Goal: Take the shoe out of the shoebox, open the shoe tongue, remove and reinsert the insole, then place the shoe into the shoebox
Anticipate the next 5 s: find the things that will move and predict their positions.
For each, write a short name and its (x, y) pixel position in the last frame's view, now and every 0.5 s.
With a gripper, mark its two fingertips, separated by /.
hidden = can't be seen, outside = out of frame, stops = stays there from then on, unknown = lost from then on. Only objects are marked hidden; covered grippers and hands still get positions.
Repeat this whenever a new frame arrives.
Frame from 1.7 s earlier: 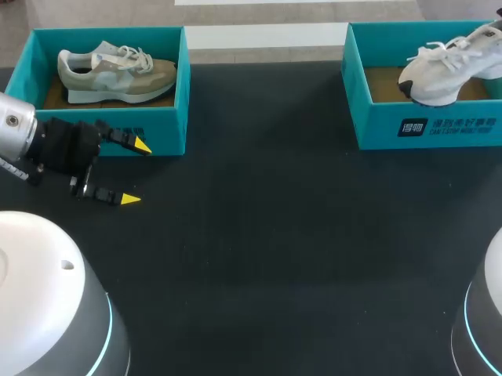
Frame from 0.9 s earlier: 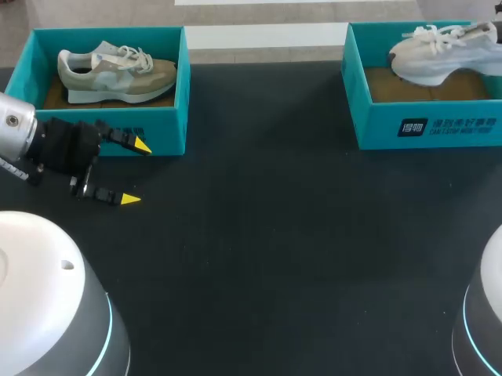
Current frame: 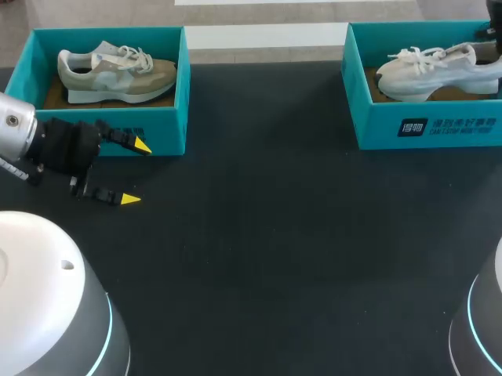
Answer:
white and beige sneaker: (442, 74) (441, 84) (439, 96) (440, 101) stops
robot's left gripper: (148, 159)/(139, 201) (148, 159)/(139, 201) (148, 159)/(139, 201) (148, 159)/(139, 201) (148, 159)/(139, 201) (148, 159)/(139, 201) (148, 159)/(139, 201) (148, 156)/(136, 199) (122, 119)/(98, 156) (101, 92)/(66, 115) (104, 99)/(62, 102)
robot's right gripper: outside outside (500, 91)/outside (499, 107)/outside (491, 110)/outside (485, 97)/outside (478, 79)/outside (482, 80)/outside stops

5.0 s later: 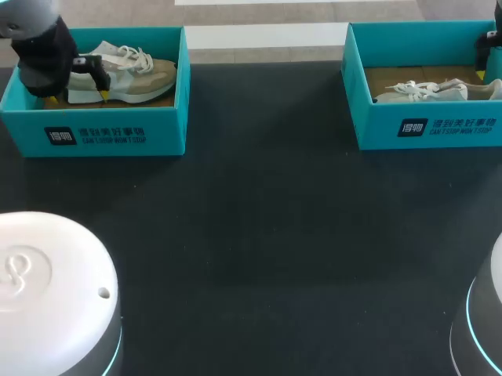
robot's left gripper: (104, 99)/(62, 102) (92, 93)/(49, 94) (70, 72)/(28, 71) (66, 59)/(27, 55) (70, 50)/(31, 46) (72, 49)/(35, 46) (76, 59)/(43, 57) (72, 67)/(49, 65) (72, 74)/(52, 73) (71, 82)/(57, 81) (62, 83)/(55, 82)

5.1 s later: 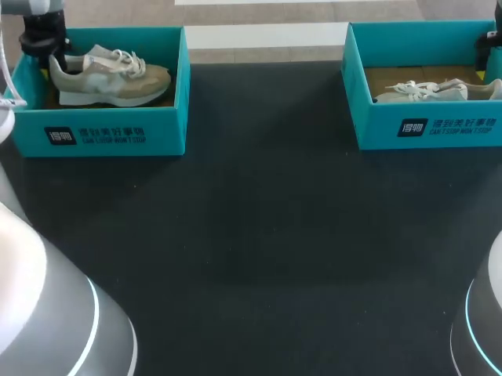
beige sneaker with white laces: (108, 78) (92, 42) (85, 13) (88, 16) (113, 22) (157, 49) (164, 62) (188, 87) (230, 131) (266, 177) (269, 218)
robot's left gripper: (58, 83)/(51, 81) (38, 48)/(30, 47) (26, 22)/(18, 20) (27, 24)/(20, 23) (50, 29)/(42, 28) (91, 58)/(82, 57) (94, 71)/(85, 70) (106, 90)/(96, 89) (150, 138)/(140, 137) (187, 183)/(177, 181) (191, 217)/(182, 215)

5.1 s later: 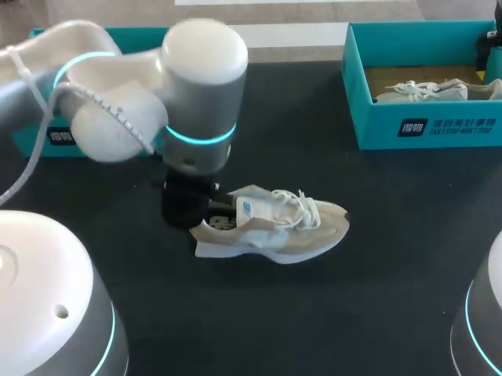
beige sneaker with white laces: (268, 226) (267, 244) stops
robot's left gripper: (192, 224)/(183, 222) (195, 245)/(187, 243) (208, 251)/(182, 248) (221, 226)/(177, 233) (198, 201)/(156, 223) (174, 196)/(138, 228) (158, 193)/(135, 236) (155, 207)/(140, 251) (161, 226)/(160, 265) (164, 229)/(163, 268) (182, 230)/(182, 268)

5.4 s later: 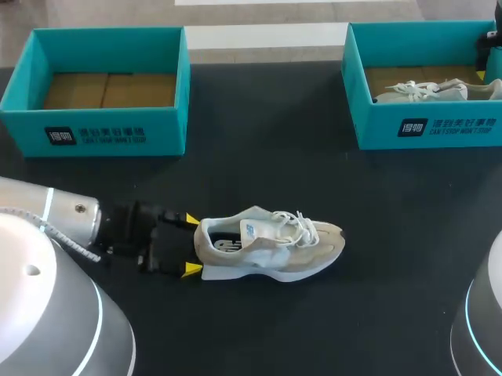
robot's left gripper: (200, 232)/(201, 269) (217, 236)/(218, 272) (222, 241)/(224, 272) stops
robot's right gripper: (482, 80)/outside (483, 80)/outside (483, 80)/outside (482, 80)/outside (476, 85)/outside (426, 100)/(472, 101) (387, 126)/(434, 126) (382, 132)/(429, 132) (314, 167)/(362, 170) (262, 196)/(311, 196) (250, 196)/(298, 195)

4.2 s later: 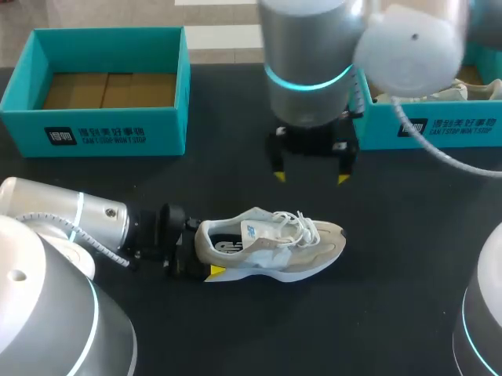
robot's right gripper: (289, 179)/(338, 181) (253, 196)/(301, 195) (244, 206)/(291, 204) (231, 228)/(277, 222) (228, 240)/(272, 231) (239, 240)/(281, 230) (253, 245)/(292, 233) (272, 238)/(293, 232) (290, 230)/(291, 230) (316, 230)/(323, 230) (320, 234)/(355, 236)

